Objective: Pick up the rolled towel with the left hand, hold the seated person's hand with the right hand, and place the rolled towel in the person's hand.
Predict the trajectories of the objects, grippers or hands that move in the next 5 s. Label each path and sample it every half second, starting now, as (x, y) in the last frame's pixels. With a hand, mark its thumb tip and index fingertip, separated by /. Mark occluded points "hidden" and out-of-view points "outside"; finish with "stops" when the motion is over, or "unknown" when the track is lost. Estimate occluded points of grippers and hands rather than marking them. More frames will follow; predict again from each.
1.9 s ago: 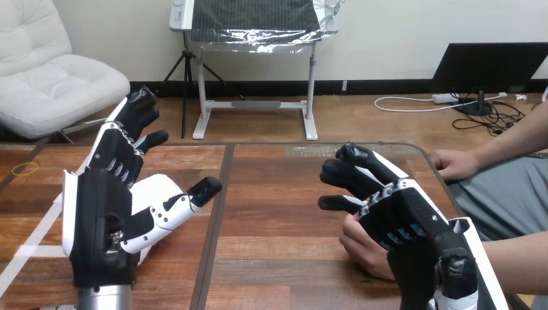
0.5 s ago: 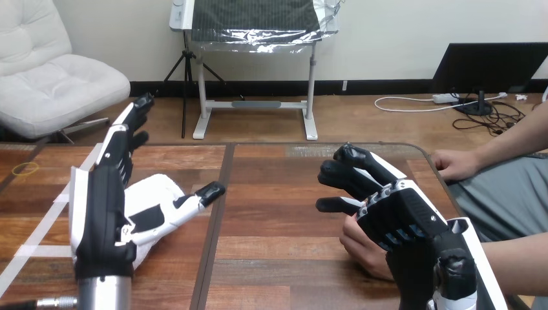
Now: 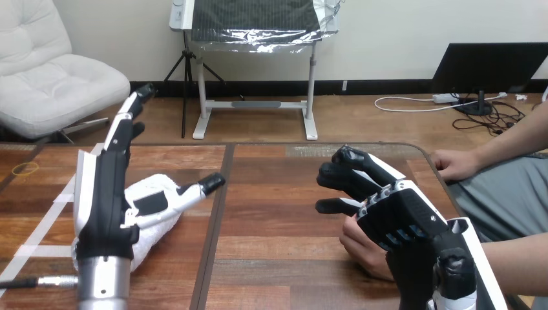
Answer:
left robot hand: (223, 178)/(153, 86) (217, 171)/(148, 82) (211, 168)/(149, 86) (207, 166)/(143, 89) (204, 174)/(139, 96) (202, 183)/(136, 104) (200, 192)/(134, 117) (199, 202)/(133, 131) (196, 208)/(130, 141) (194, 207)/(128, 142) (191, 211)/(129, 148)

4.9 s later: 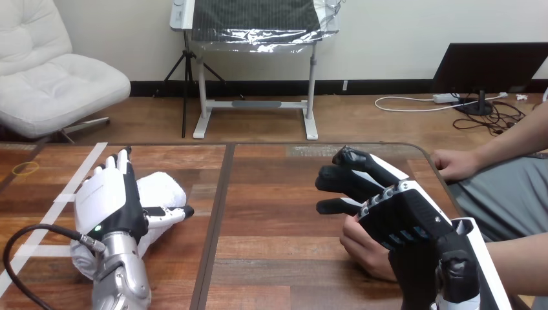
rolled white towel: (128, 224) (128, 223) (128, 222) (128, 222) (134, 225) (145, 227) (152, 230) (160, 233) (178, 224) (198, 213) (206, 188)
left robot hand: (192, 212)/(129, 147) (190, 211)/(128, 149) (188, 211)/(127, 152) (184, 216)/(131, 165) (184, 226)/(140, 177) (193, 227)/(151, 182) (200, 229)/(160, 185) (207, 230)/(168, 187) (222, 216)/(180, 174) (239, 198)/(193, 157) (246, 170)/(193, 126)
right robot hand: (456, 247)/(334, 157) (459, 248)/(334, 159) (461, 250)/(335, 160) (465, 252)/(335, 161) (471, 258)/(338, 160) (472, 259)/(338, 161) (473, 254)/(341, 159) (473, 249)/(344, 157) (455, 237)/(360, 147) (431, 223)/(379, 136) (400, 218)/(390, 126)

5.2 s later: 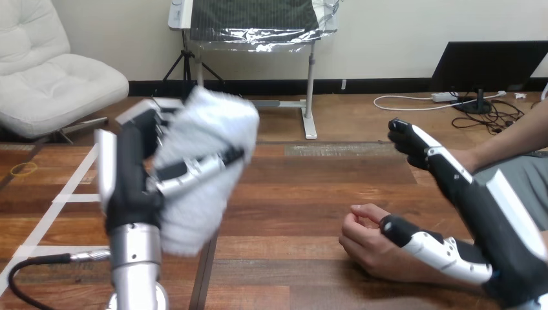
rolled white towel: (203, 170) (175, 117) (170, 105) (169, 107) (169, 110) (168, 110) (164, 111) (162, 112) stops
left robot hand: (243, 152)/(186, 106) (219, 103)/(146, 49) (215, 92)/(133, 33) (213, 93)/(131, 36) (211, 94)/(129, 39) (210, 95)/(129, 41) (206, 95)/(124, 42) (204, 96)/(122, 44) stops
right robot hand: (384, 223)/(390, 124) (383, 236)/(399, 118) (402, 249)/(407, 129) (418, 257)/(414, 144) (434, 265)/(420, 158) (446, 271)/(427, 166) (452, 283)/(427, 189) (450, 293)/(422, 206) (445, 302)/(417, 221) (441, 307)/(414, 229) (437, 304)/(412, 227)

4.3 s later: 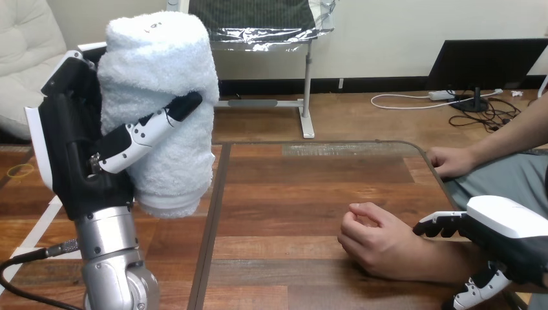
rolled white towel: (160, 113) (160, 113) (160, 113) (160, 113) (158, 113) (157, 113) (154, 113) (148, 114) (145, 116) (145, 116) (140, 116)
left robot hand: (201, 98)/(119, 46) (201, 98)/(119, 46) (201, 98)/(119, 46) (201, 97)/(119, 46) (200, 97)/(117, 46) (199, 97)/(117, 46) (195, 96)/(112, 47) (188, 96)/(104, 49) (185, 98)/(101, 51) (184, 98)/(101, 51) (180, 96)/(95, 51)
right robot hand: (443, 307)/(414, 230) (438, 305)/(413, 228) (434, 303)/(411, 225) (430, 300)/(409, 223) (429, 294)/(411, 219) (431, 291)/(413, 218) (434, 293)/(416, 223) (437, 294)/(419, 227) (444, 297)/(421, 230) (452, 302)/(426, 235) (456, 305)/(428, 236)

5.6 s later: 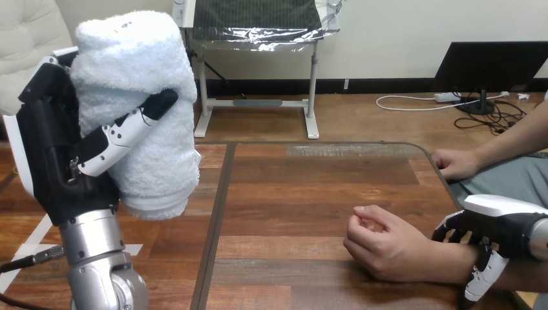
rolled white towel: (138, 114) (139, 114) (139, 114) (139, 114) (140, 116) (144, 121) (157, 129) (177, 135) (193, 140) (203, 139) (214, 135)
left robot hand: (176, 94)/(92, 50) (178, 94)/(93, 50) (177, 94)/(93, 50) (177, 94)/(93, 50) (179, 96)/(95, 52) (183, 100)/(101, 57) (191, 109)/(117, 68) (208, 115)/(142, 74) (225, 119)/(164, 79) (234, 116)/(176, 79) (244, 111)/(188, 76)
right robot hand: (462, 307)/(433, 240) (464, 307)/(436, 241) (464, 307)/(438, 242) (463, 307)/(445, 244) (460, 307)/(447, 246) (457, 304)/(446, 245) (454, 300)/(445, 242) (455, 293)/(448, 237) (455, 281)/(451, 226) (453, 267)/(451, 213) (448, 251)/(448, 196)
human hand on the left: (354, 209)/(355, 218) (355, 210)/(356, 219) (355, 210)/(356, 219) (356, 210)/(356, 219) (356, 212)/(357, 221) (355, 213)/(356, 222) (354, 213)/(355, 221) (352, 213)/(351, 221) (352, 208)/(341, 220) (350, 193)/(327, 215) (347, 170)/(317, 201)

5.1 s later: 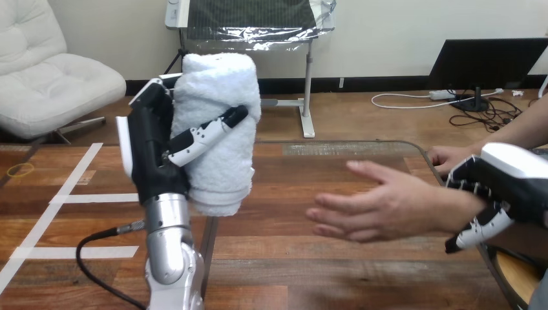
rolled white towel: (217, 134) (228, 134) (239, 138) (254, 147) (263, 155) (267, 159) (271, 160) stops
left robot hand: (247, 110)/(191, 75) (256, 110)/(203, 77) (265, 112)/(215, 84) (277, 119)/(229, 96) (283, 127)/(238, 108) (287, 130)/(241, 111) (291, 131)/(246, 111) stops
right robot hand: (447, 248)/(448, 193) (443, 236)/(446, 179) (438, 230)/(442, 172) (433, 226)/(435, 168) (422, 221)/(426, 164) (408, 216)/(413, 161) (395, 214)/(400, 159) (386, 212)/(390, 157) (380, 209)/(384, 155) stops
human hand on the left: (347, 164)/(315, 198) (346, 146)/(313, 184) (343, 139)/(310, 181) (336, 138)/(303, 182) (325, 137)/(290, 179) (311, 140)/(273, 179) (301, 144)/(259, 181) (298, 146)/(254, 177) (297, 146)/(252, 174) (297, 146)/(254, 173) (297, 146)/(256, 172)

